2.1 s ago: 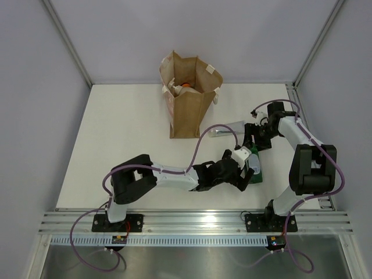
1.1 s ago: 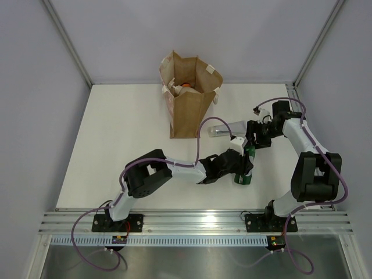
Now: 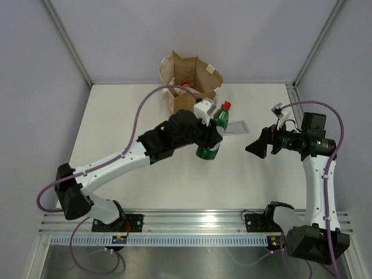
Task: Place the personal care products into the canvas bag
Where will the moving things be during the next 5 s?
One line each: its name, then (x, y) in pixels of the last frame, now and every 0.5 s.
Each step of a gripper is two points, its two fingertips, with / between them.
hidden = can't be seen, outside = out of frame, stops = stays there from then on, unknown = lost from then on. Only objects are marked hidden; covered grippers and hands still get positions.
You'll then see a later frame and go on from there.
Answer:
green bottle with red cap: (214, 133) (183, 75) (183, 66) (187, 90) (185, 99) stops
silver squeeze tube: (229, 129) (229, 129) (229, 129) (229, 129) (229, 129) (229, 129) (229, 129) (229, 129) (231, 133) (234, 147) (234, 155)
robot's left gripper: (215, 134)/(222, 138) (183, 77)/(190, 76) (182, 69)/(188, 67) (178, 74)/(194, 71) (156, 78)/(176, 79) (138, 143)/(155, 149) (137, 154)/(154, 160) (138, 154)/(154, 160) (139, 154)/(155, 162) (155, 160)/(166, 162) (189, 167)/(202, 166)
robot's right gripper: (246, 148)/(258, 139) (246, 149)/(258, 140) (246, 150)/(257, 140) (244, 153)/(253, 141) (253, 147)/(262, 125) (241, 149)/(243, 129) (230, 138)/(231, 122) (225, 137)/(226, 122) (227, 135)/(227, 129) (231, 151)/(233, 144) (231, 157)/(233, 153)

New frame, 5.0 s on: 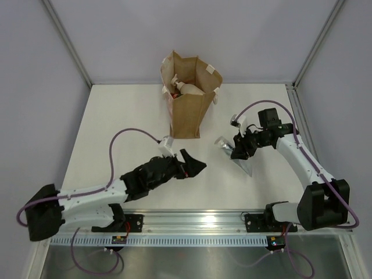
silver squeeze tube: (234, 156) (235, 159) (234, 160) (220, 164) (201, 134) (185, 78) (182, 85) (181, 92) stops
robot's left gripper: (192, 165)/(205, 163) (221, 146)/(237, 142) (228, 144)/(236, 142) (214, 155)/(223, 155) (194, 122)/(204, 122) (170, 57)/(179, 53) (176, 74)/(190, 70) (159, 62)/(179, 57) (141, 129)/(159, 133) (141, 144)/(159, 152) (140, 146)/(157, 155)
robot's right gripper: (231, 157)/(234, 152) (232, 157)/(234, 153) (232, 156)/(234, 152) (230, 160)/(237, 147) (233, 159)/(240, 146) (234, 158)/(241, 145) (237, 158)/(245, 145) (240, 158)/(249, 144) (249, 148)/(267, 140) (261, 139)/(283, 138) (265, 137)/(288, 138)

